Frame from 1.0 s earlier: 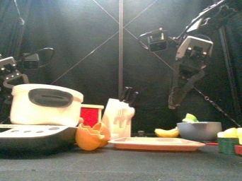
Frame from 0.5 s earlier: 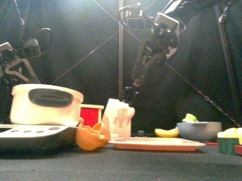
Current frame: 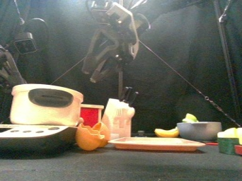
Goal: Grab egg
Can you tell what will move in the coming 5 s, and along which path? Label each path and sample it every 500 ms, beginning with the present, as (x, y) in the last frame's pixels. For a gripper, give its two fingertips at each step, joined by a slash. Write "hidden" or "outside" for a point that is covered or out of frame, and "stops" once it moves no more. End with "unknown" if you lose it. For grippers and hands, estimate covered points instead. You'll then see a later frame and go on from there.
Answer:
white pot with gray handle: (47, 105) (47, 105) (47, 105) (44, 105) (42, 105) (41, 105) (39, 105) (40, 105) (41, 106) (43, 106) (46, 107)
left gripper: (32, 95)/(20, 101) (22, 103)/(13, 108) (27, 99)/(17, 106) (25, 100)/(15, 106) (23, 100)/(14, 106) (23, 101)/(13, 107) (22, 101)/(12, 107) (21, 102)/(12, 107) (22, 102)/(12, 108) (23, 103)/(14, 108) (25, 104)/(16, 108)
right gripper: (85, 73)/(93, 81) (50, 83)/(64, 88) (29, 95)/(44, 101) (24, 99)/(39, 104) (19, 102)/(34, 108) (17, 104)/(30, 109) (15, 104)/(27, 109) (16, 106)/(22, 108) (16, 107)/(20, 109) (19, 108)/(23, 109) (26, 108)/(29, 110)

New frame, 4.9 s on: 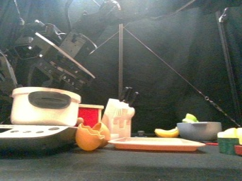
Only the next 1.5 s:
white pot with gray handle: (46, 107) (45, 107) (49, 107) (52, 107)
left gripper: (25, 104)/(16, 108) (25, 104)/(16, 108) (26, 107)/(18, 112) (27, 110)/(20, 114)
right gripper: (26, 108)/(30, 110) (24, 108)/(28, 110) (27, 113)/(31, 115) (29, 117)/(33, 119)

